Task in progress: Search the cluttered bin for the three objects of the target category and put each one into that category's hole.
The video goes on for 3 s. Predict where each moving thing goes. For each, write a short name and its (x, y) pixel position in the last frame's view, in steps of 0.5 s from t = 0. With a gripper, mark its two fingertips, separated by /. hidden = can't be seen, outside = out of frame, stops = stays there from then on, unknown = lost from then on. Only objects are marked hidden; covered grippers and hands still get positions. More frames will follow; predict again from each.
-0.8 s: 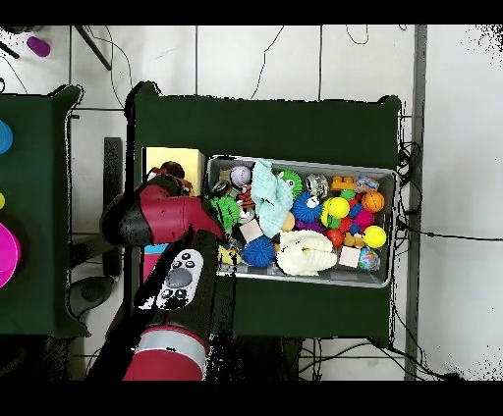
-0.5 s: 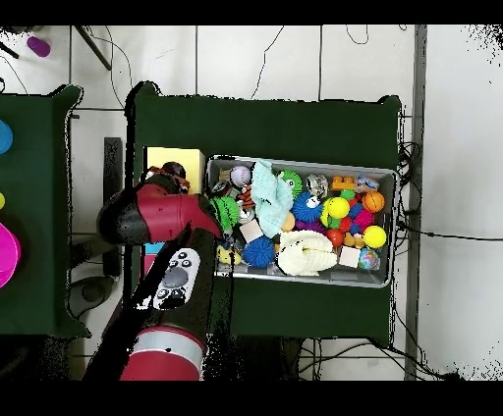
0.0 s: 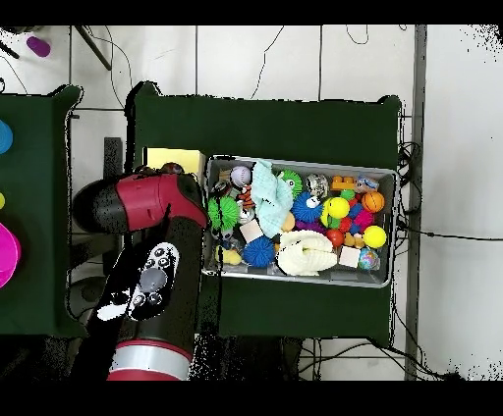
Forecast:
gripper: (171, 171)/(184, 176) (171, 170)/(185, 175) (171, 170)/(185, 175) (171, 171)/(184, 177) (181, 175)/(181, 175) (181, 170)/(181, 170) (184, 172)/(184, 172)

